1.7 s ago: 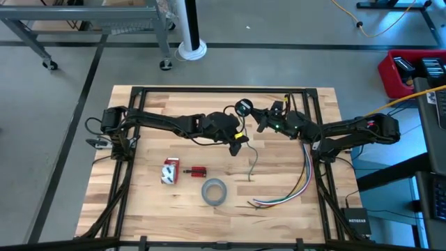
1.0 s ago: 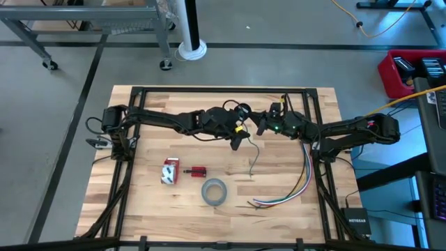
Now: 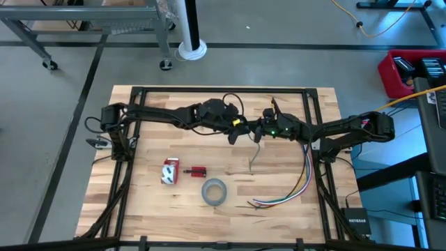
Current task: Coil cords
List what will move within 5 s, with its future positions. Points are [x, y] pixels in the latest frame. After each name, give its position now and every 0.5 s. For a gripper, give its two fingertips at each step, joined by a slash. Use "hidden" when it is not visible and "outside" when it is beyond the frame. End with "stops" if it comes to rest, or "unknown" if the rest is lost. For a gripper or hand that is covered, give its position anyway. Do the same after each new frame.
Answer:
black wire spool: [238, 125] [238, 125] [238, 126] [238, 127] [238, 125] [239, 123] [240, 119] [242, 112] [244, 108] stops
green wire: [249, 140] [244, 138] [240, 136] [236, 137] [232, 135] [228, 131] [233, 126] [235, 121] [237, 118] stops
robot's left gripper: [250, 132]/[250, 132] [243, 129]/[243, 129] [238, 124]/[238, 124] [233, 125]/[233, 125] [229, 123]/[229, 123] [228, 127]/[229, 128] [229, 129]/[230, 130] [230, 130]/[231, 131] [232, 133]/[232, 133] [235, 133]/[235, 133] [240, 132]/[240, 132]
robot's right gripper: [243, 123]/[243, 123] [243, 123]/[243, 123] [242, 125]/[242, 125] [242, 125]/[242, 125] [243, 124]/[243, 124] [243, 122]/[243, 121] [244, 116]/[244, 116] [246, 111]/[246, 111] [249, 105]/[249, 105] stops

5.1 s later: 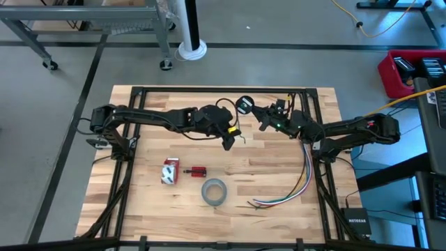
black wire spool: [245, 107] [242, 111] [241, 114] [240, 120] [239, 126] [238, 128] [238, 130] [238, 132] [238, 131] [238, 128] [239, 122]
green wire: [240, 119] [245, 122] [246, 124] [244, 126] [242, 128] [240, 130] [238, 132] [234, 133] [233, 133] [233, 131] [233, 125]
robot's left gripper: [240, 132]/[240, 133] [249, 136]/[249, 136] [251, 131]/[251, 131] [252, 127]/[252, 127] [251, 126]/[251, 126] [250, 132]/[250, 132] [239, 129]/[239, 129] [232, 127]/[232, 127] [224, 132]/[224, 132] [217, 132]/[219, 137] [221, 126]/[223, 133]
robot's right gripper: [249, 106]/[249, 106] [246, 110]/[246, 110] [245, 114]/[245, 114] [244, 120]/[244, 120] [243, 126]/[244, 126] [243, 129]/[243, 129] [243, 130]/[243, 129] [243, 131]/[243, 130] [243, 130]/[243, 130] [242, 127]/[242, 127] [244, 119]/[244, 119]

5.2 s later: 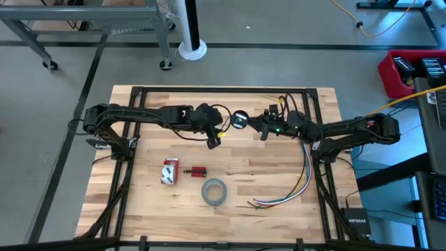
robot's left gripper: [220, 124]/[223, 130] [219, 123]/[221, 128] [220, 124]/[221, 126] [224, 131]/[224, 131] [238, 139]/[238, 139] [245, 133]/[245, 133] [249, 133]/[249, 133] [251, 127]/[251, 127] [251, 123]/[251, 123] [243, 120]/[243, 120] [234, 117]/[234, 117]
robot's right gripper: [244, 119]/[244, 119] [244, 119]/[244, 119] [244, 117]/[244, 117] [246, 111]/[246, 111] [248, 108]/[248, 108] [246, 113]/[246, 113] [244, 115]/[245, 115] [243, 117]/[244, 117] [243, 120]/[243, 120] stops

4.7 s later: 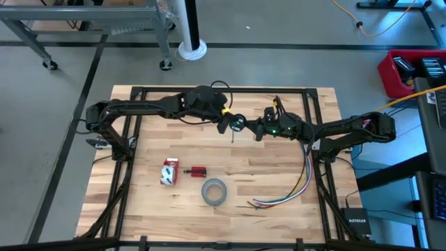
black wire spool: [237, 123] [237, 123] [237, 123] [237, 121] [238, 118] stops
green wire: [236, 126] [235, 125] [234, 124] [233, 122] [233, 120] [233, 118] [233, 118] [233, 118] [233, 118] stops
robot's left gripper: [239, 118]/[239, 118] [230, 120]/[231, 120] [229, 119]/[229, 119] [228, 115]/[228, 116] [230, 120]/[230, 120] [232, 121]/[232, 121] [232, 121]/[232, 122] [232, 121]/[233, 122] [231, 121]/[232, 124] [224, 124]/[225, 127] [218, 116]/[219, 119]
robot's right gripper: [242, 122]/[242, 122] [242, 122]/[242, 122] [242, 122]/[242, 122] [242, 120]/[242, 120] [243, 114]/[243, 114] [242, 109]/[242, 109] stops

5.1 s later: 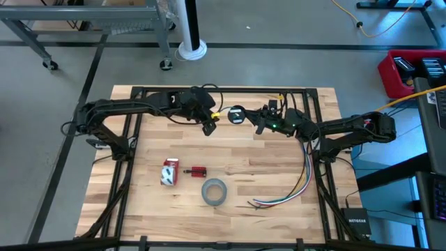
black wire spool: [236, 116] [236, 116] [236, 115] [237, 114] [237, 113] [237, 112] [237, 112] [234, 116] [232, 120] stops
green wire: [229, 116] [229, 116] [229, 116] [230, 116] [230, 116] [232, 117] [234, 118] [235, 121] [234, 124] stops
robot's left gripper: [217, 117]/[219, 119] [214, 123]/[216, 125] [214, 122]/[216, 125] [215, 124]/[215, 124] [218, 127]/[218, 127] [235, 134]/[235, 134] [242, 134]/[242, 134] [246, 134]/[246, 134] [247, 134]/[247, 134] [246, 131]/[246, 131] [245, 126]/[245, 126]
robot's right gripper: [242, 110]/[242, 110] [242, 111]/[242, 110] [242, 111]/[242, 110] [242, 111]/[242, 110] [243, 108]/[243, 108] [242, 107]/[242, 107] [242, 107]/[242, 107] [239, 111]/[239, 111] [238, 116]/[238, 116] [238, 121]/[238, 121] [237, 123]/[237, 123]

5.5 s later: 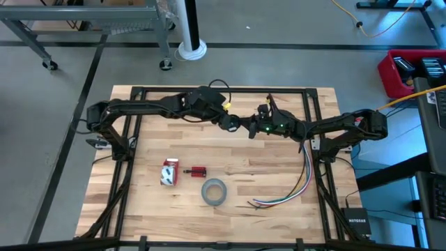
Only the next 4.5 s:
robot's left gripper: [236, 118]/[236, 118] [234, 114]/[234, 114] [235, 113]/[235, 113] [235, 113]/[236, 114] [234, 111]/[235, 113] [232, 111]/[233, 112] [225, 112]/[226, 114] [216, 118]/[217, 120] [210, 122]/[211, 124] [209, 129]/[210, 131]

